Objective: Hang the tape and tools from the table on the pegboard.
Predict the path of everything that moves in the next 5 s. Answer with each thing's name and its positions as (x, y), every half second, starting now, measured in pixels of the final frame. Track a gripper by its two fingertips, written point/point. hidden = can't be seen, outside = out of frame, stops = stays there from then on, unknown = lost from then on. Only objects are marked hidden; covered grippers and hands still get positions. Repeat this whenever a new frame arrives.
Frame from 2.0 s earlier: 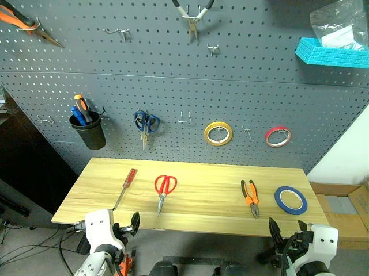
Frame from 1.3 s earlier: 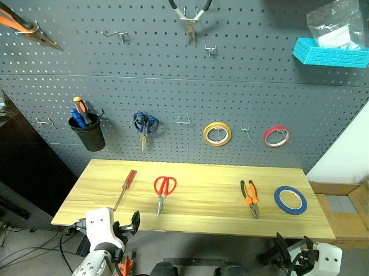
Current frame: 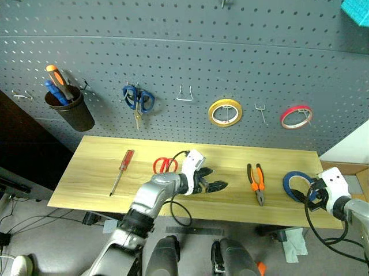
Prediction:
blue tape roll: (299, 186) (303, 178) (303, 175) (303, 174) (302, 171) (284, 143) (266, 134) (254, 133) (251, 133) (251, 127) (257, 118)
orange and black pliers: (257, 183) (259, 176) (260, 173) (260, 173) (259, 175) (252, 185) (250, 188) (251, 189) (254, 191) (252, 186) (256, 180)
red scissors: (164, 175) (162, 167) (161, 164) (161, 164) (161, 167) (162, 183) (162, 187) (163, 187) (167, 187) (163, 182) (163, 174)
red-handled screwdriver: (122, 171) (118, 163) (117, 161) (117, 161) (118, 164) (120, 178) (122, 182) (123, 182) (127, 182) (124, 178) (122, 170)
left gripper: (214, 170)/(228, 184) (246, 172)/(260, 189) (248, 167)/(261, 185) (249, 164)/(263, 183) (240, 159)/(252, 180) (217, 146)/(232, 164) (210, 135)/(227, 150) (216, 129)/(234, 144) (213, 139)/(230, 154) (210, 170)/(226, 187) (208, 177)/(225, 192)
right gripper: (291, 190)/(311, 179) (286, 184)/(307, 172) (287, 184)/(304, 172) (293, 181)/(300, 175) (286, 180)/(291, 175) (264, 158)/(271, 151) (249, 148)/(255, 142) (242, 147)/(247, 140) (243, 168)/(265, 158) (246, 179)/(265, 173) (245, 178)/(262, 174)

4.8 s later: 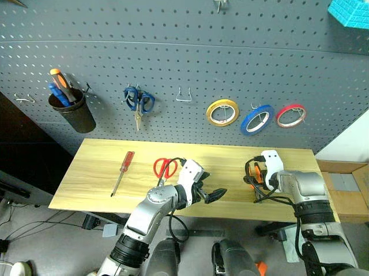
blue tape roll: (257, 120) (258, 116) (264, 117) (261, 122) (258, 128) (262, 129) (267, 126) (268, 123) (269, 120) (268, 116) (262, 114)
orange and black pliers: (256, 181) (256, 177) (257, 183) (236, 158) (205, 93) (193, 65) (193, 68) (194, 72) (196, 77) (193, 76) (188, 74)
red scissors: (164, 175) (163, 171) (165, 170) (166, 174) (167, 179) (169, 178) (171, 175) (171, 173) (171, 171) (169, 169) (165, 169)
red-handled screwdriver: (123, 172) (121, 167) (123, 166) (125, 170) (127, 174) (129, 173) (131, 169) (130, 167) (130, 165) (127, 164) (123, 164)
left gripper: (210, 174)/(227, 190) (204, 181)/(222, 195) (202, 176)/(220, 191) (181, 161)/(201, 173) (157, 127)/(179, 136) (158, 112)/(180, 120) (166, 119)/(189, 127) (162, 140)/(186, 146) (158, 161)/(184, 165) (154, 172)/(179, 175) (150, 175)/(172, 177)
right gripper: (244, 179)/(264, 174) (246, 177)/(260, 175) (249, 182)/(260, 181) (226, 159)/(239, 154) (193, 97)/(210, 91) (181, 68)/(197, 64) (183, 75)/(199, 71) (190, 104)/(208, 92) (196, 132)/(217, 114) (208, 179)/(221, 153) (214, 211)/(221, 181)

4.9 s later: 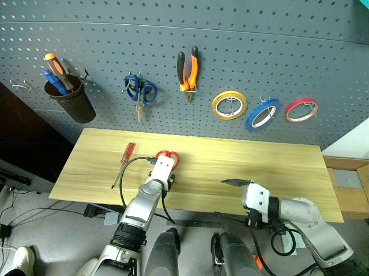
blue tape roll: (262, 114) (262, 114) (262, 114) (265, 114) (264, 114) (262, 114) (264, 114) (265, 114) (263, 117) (259, 122) (258, 122)
orange and black pliers: (188, 74) (188, 74) (188, 74) (189, 74) (188, 74) (187, 74) (188, 73) (188, 73) (189, 78) (190, 85) (189, 86)
red scissors: (165, 168) (163, 170) (161, 171) (159, 172) (159, 172) (159, 172) (157, 173) (151, 168) (141, 145) (137, 118) (141, 114)
left gripper: (151, 174)/(173, 177) (147, 178)/(170, 180) (142, 182)/(167, 183) (140, 183)/(165, 185) (142, 182)/(163, 183) (145, 181)/(160, 181) (151, 182)/(157, 182) (148, 177)/(152, 177) (139, 157)/(144, 157) (137, 134)/(142, 134) (136, 139)/(147, 138)
right gripper: (214, 212)/(221, 182) (213, 209)/(219, 179) (212, 206)/(218, 176) (211, 204)/(217, 174) (211, 203)/(216, 174) (210, 203)/(216, 174) (210, 202)/(217, 173) (211, 191)/(221, 162) (211, 170)/(229, 143) (210, 156)/(231, 131) (208, 157)/(229, 131)

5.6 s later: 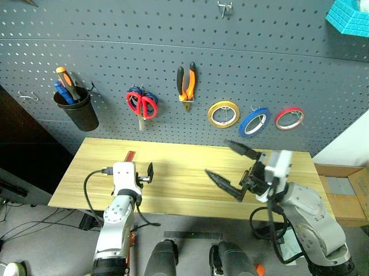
blue tape roll: (255, 122) (263, 116) (268, 107) (270, 103) (268, 108) (262, 122) (259, 130) (260, 130) (265, 124) (267, 120) (265, 123)
orange and black pliers: (186, 87) (189, 76) (188, 62) (186, 56) (188, 63) (193, 82) (196, 93) (197, 93) (196, 85) (196, 80) (197, 85)
red scissors: (142, 109) (141, 101) (131, 89) (125, 84) (131, 89) (145, 103) (152, 111) (150, 110) (146, 104) (146, 100) (150, 103)
red-handled screwdriver: (124, 171) (123, 165) (119, 159) (120, 157) (127, 165) (105, 122) (77, 66) (72, 51) (77, 57) (81, 74) (92, 88)
left gripper: (123, 163)/(152, 162) (106, 156)/(132, 155) (109, 148)/(132, 148) (115, 147)/(128, 147) (125, 156)/(131, 155) (103, 112)/(110, 111) (74, 55)/(81, 54) (69, 40)/(76, 39) (74, 47)/(81, 47) (76, 60)/(85, 59) (94, 69)/(116, 76)
right gripper: (205, 170)/(225, 141) (176, 176)/(190, 147) (173, 167)/(189, 140) (177, 165)/(194, 140) (189, 163)/(205, 137) (189, 156)/(206, 128) (184, 145)/(202, 118) (184, 140)/(204, 114) (186, 139)/(205, 115) (187, 139)/(206, 115) (198, 143)/(218, 119)

